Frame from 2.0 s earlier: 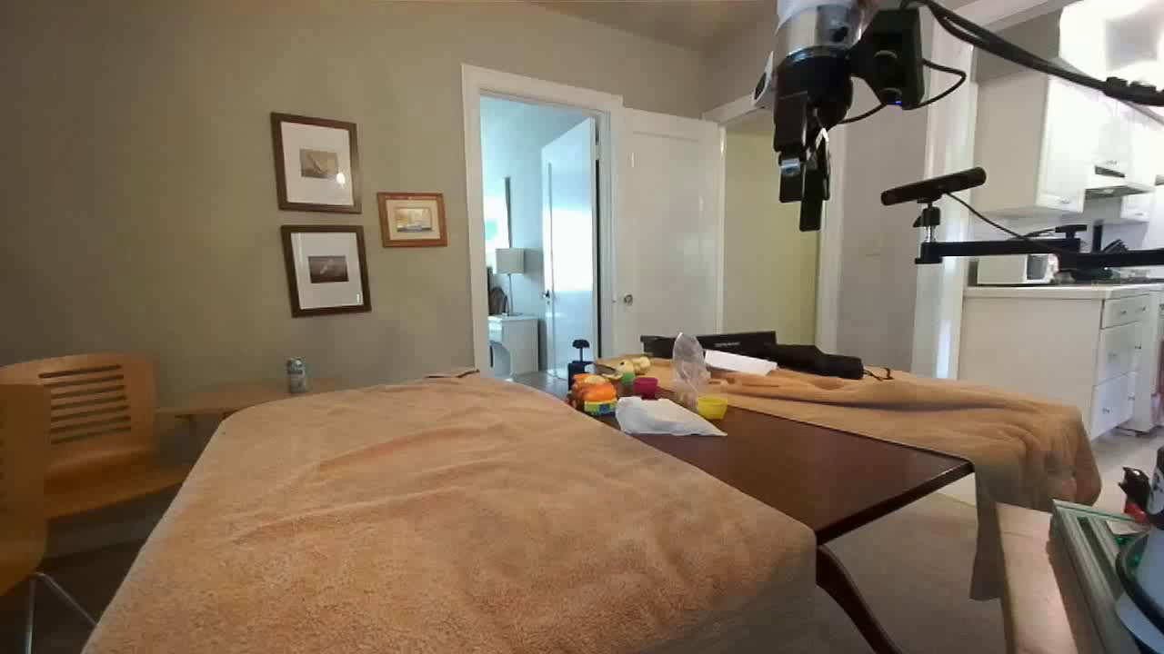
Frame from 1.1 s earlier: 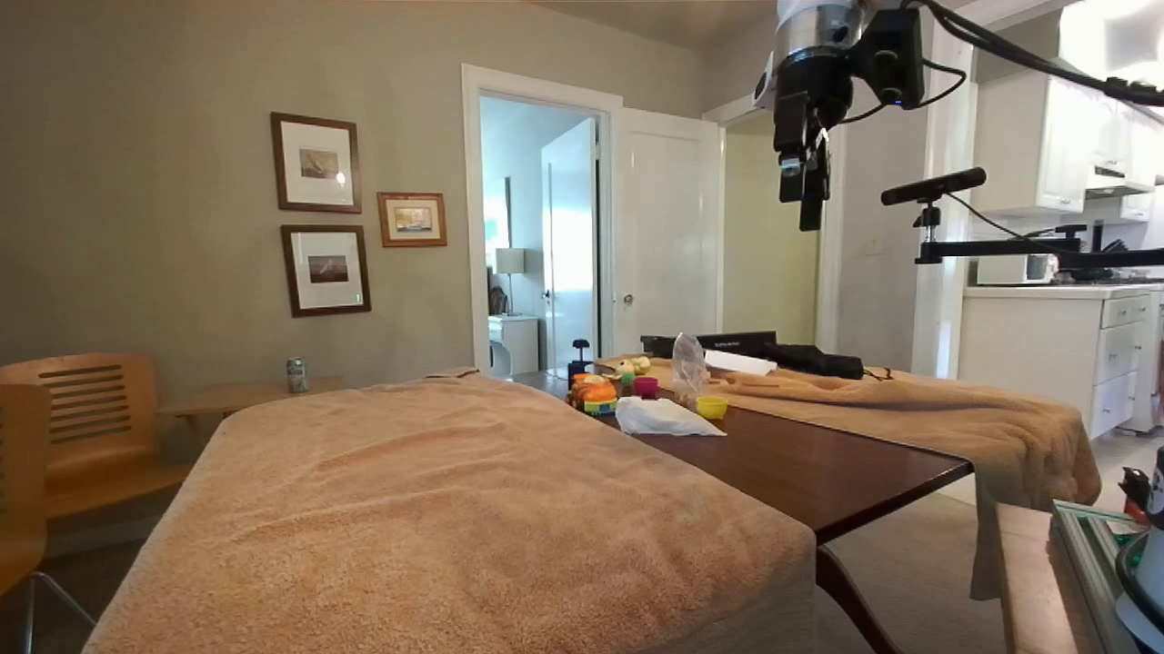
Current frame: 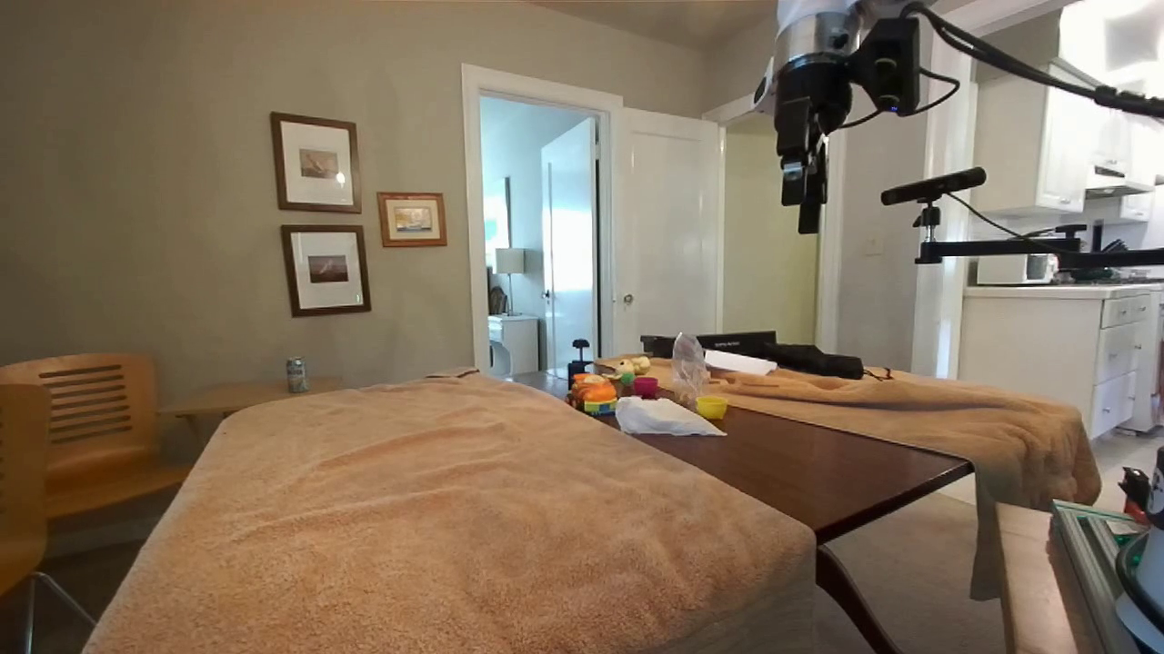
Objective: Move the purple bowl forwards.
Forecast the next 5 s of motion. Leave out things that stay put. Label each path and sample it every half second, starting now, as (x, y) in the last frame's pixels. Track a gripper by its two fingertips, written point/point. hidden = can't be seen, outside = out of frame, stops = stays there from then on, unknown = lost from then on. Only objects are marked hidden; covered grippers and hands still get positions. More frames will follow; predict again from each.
gripper: (806, 232)/(790, 205) (796, 241)/(790, 215) (774, 237)/(769, 218) (772, 235)/(760, 219) (771, 235)/(759, 220) (761, 244)/(735, 235) (733, 255)/(700, 249) (725, 262)/(690, 258) (724, 262)/(689, 258) (721, 261)/(687, 258) (709, 266)/(677, 266)

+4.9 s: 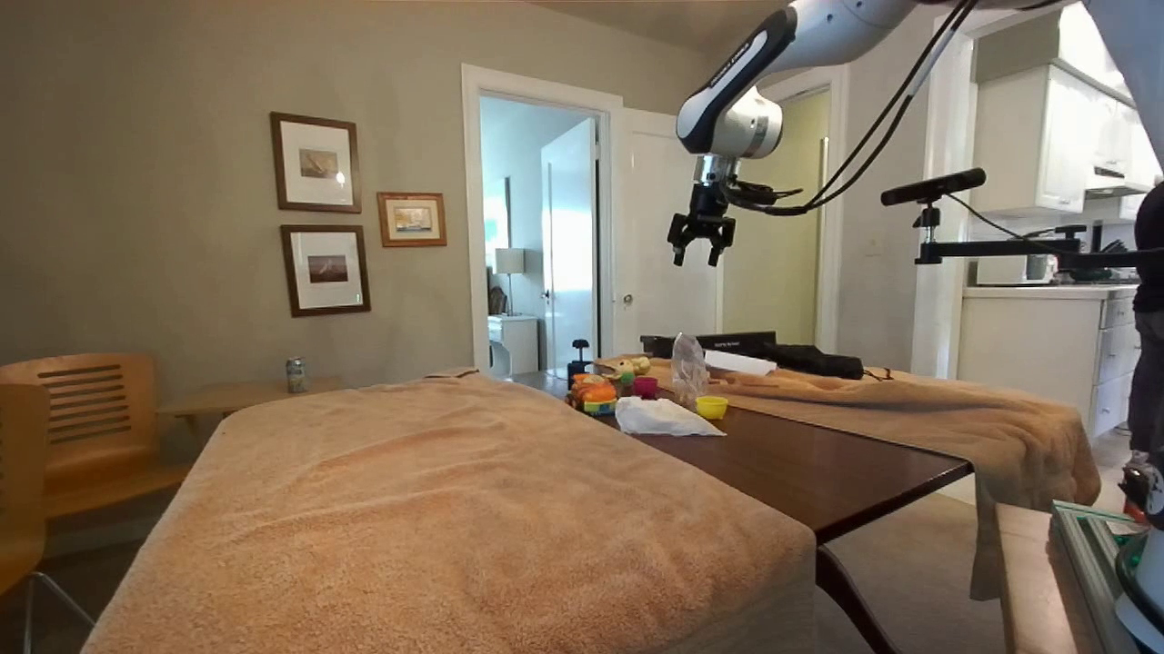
gripper: (711, 265)/(679, 265) (698, 273)/(667, 274) (692, 277)/(661, 277) (694, 285)/(664, 286) (693, 298)/(663, 300) (692, 305)/(662, 307) (693, 310)/(663, 312) (691, 310)/(661, 312) (686, 310)/(657, 312) (667, 297)/(643, 300) (642, 296)/(624, 300)

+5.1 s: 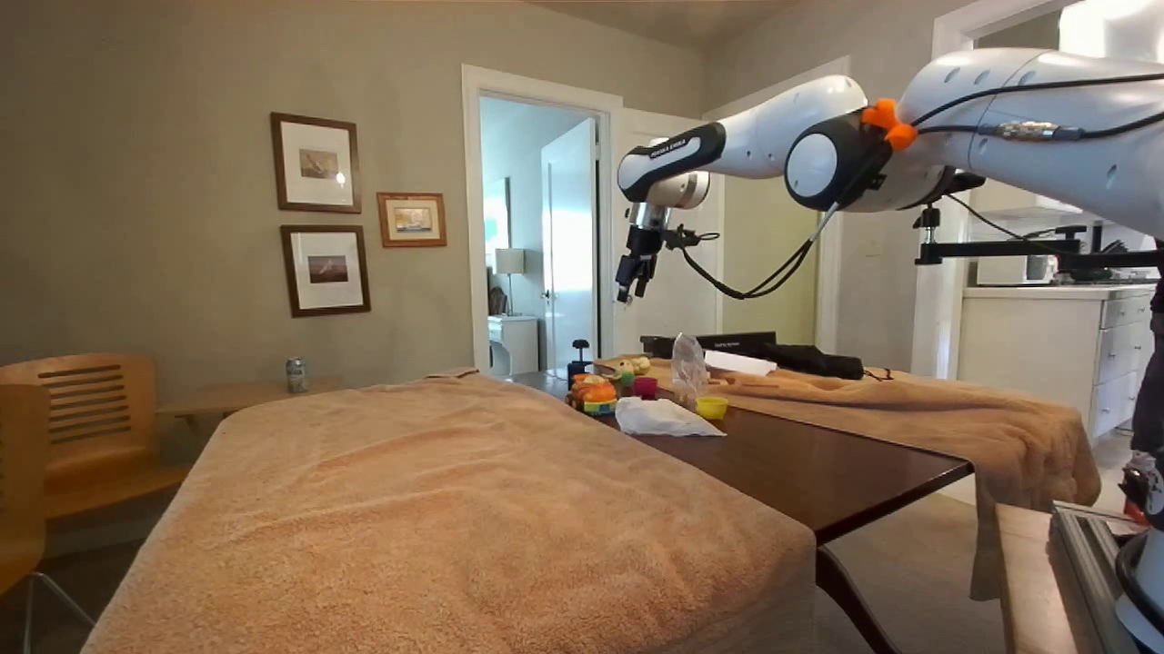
gripper: (639, 296)/(622, 301) (625, 297)/(615, 302) (636, 301)/(621, 308) (640, 319)/(624, 326) (656, 344)/(635, 350) (659, 349)/(637, 355) (660, 349)/(637, 354) (656, 337)/(632, 342) (639, 318)/(616, 322) (638, 314)/(616, 319) (649, 344)/(628, 351)

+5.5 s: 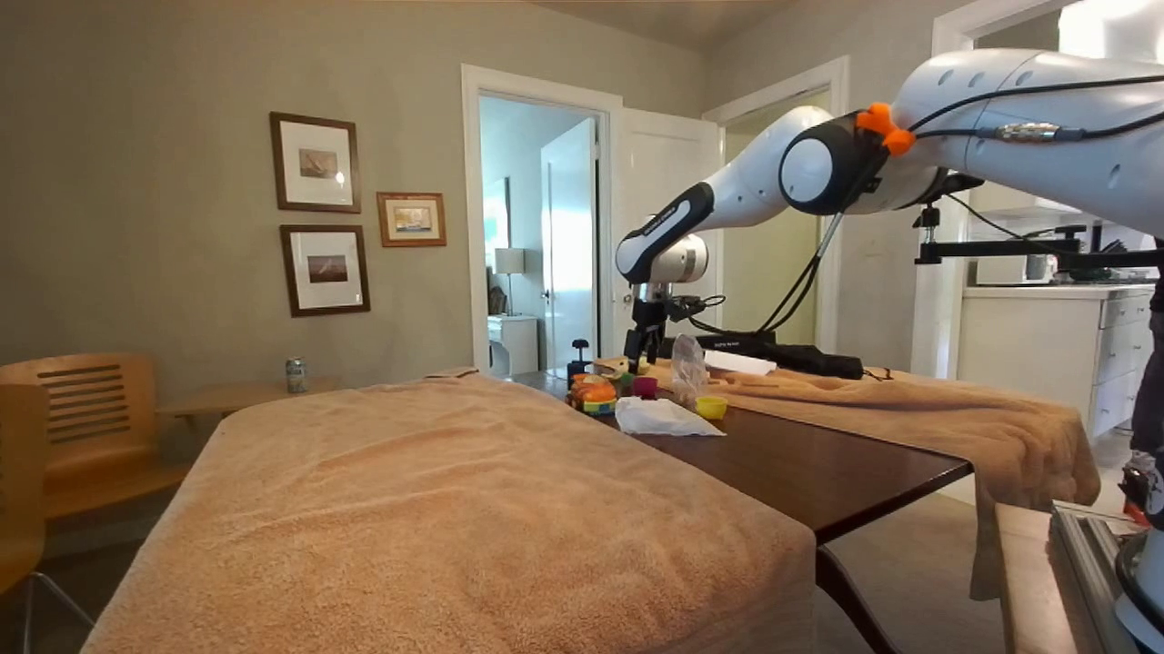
purple bowl: (644, 387) (644, 387) (644, 387) (644, 387) (644, 387) (645, 387) (646, 387) (638, 367) (619, 324) (628, 330) (639, 340)
gripper: (650, 363)/(633, 372) (659, 370)/(642, 379) (660, 369)/(644, 379) (651, 375)/(636, 386) (649, 379)/(635, 390) (645, 387)/(638, 392) (643, 389)/(642, 390) (638, 376)/(637, 377) (614, 327)/(613, 328) (620, 326)/(619, 327) (638, 348)/(637, 349)

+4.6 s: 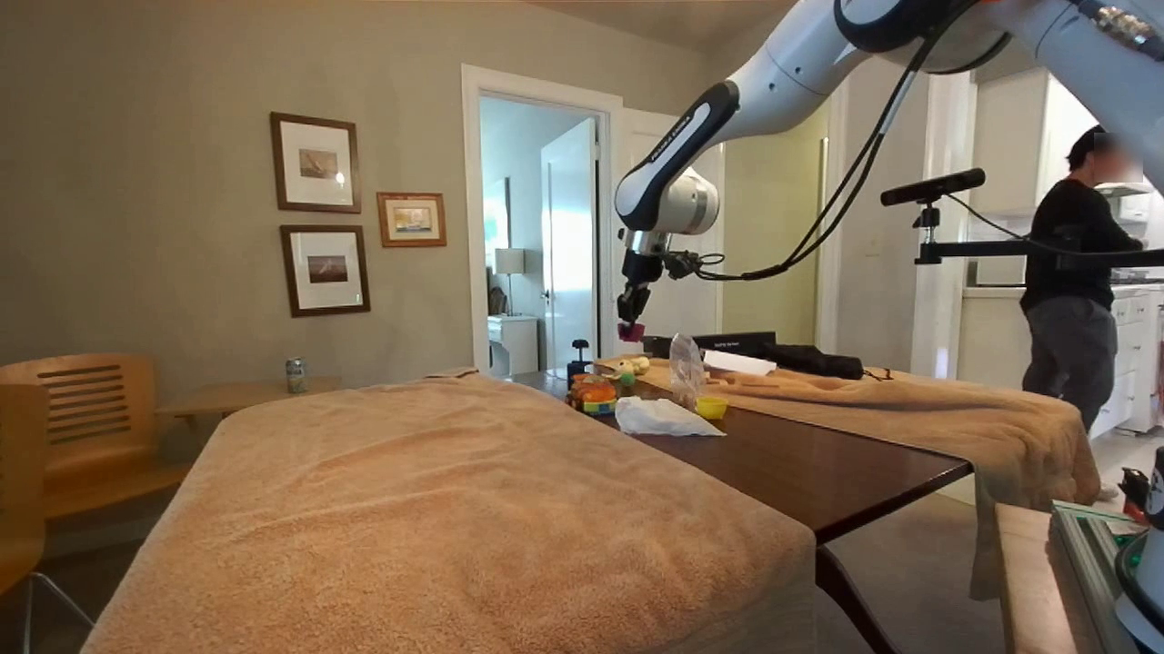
purple bowl: (631, 332) (641, 342) (636, 356) (632, 372) (646, 381) (660, 392) (666, 416) (671, 435) stops
gripper: (625, 334)/(624, 335) (638, 347)/(637, 348) (633, 358)/(632, 359) (627, 377)/(626, 378) (640, 387)/(640, 388) (665, 394)/(664, 395) (665, 422)/(664, 423) (664, 439)/(662, 440) (668, 437)/(661, 442) stops

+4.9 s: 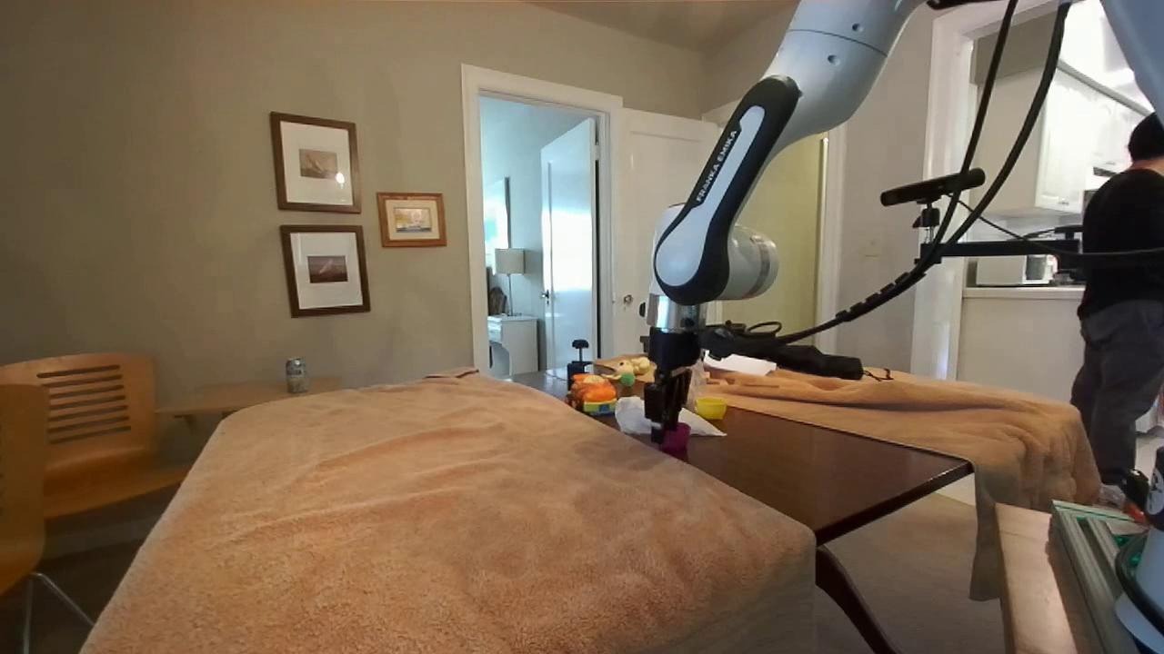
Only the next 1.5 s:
gripper: (668, 433)/(657, 441) (664, 397)/(641, 409) (706, 374)/(673, 380) (716, 368)/(683, 373)

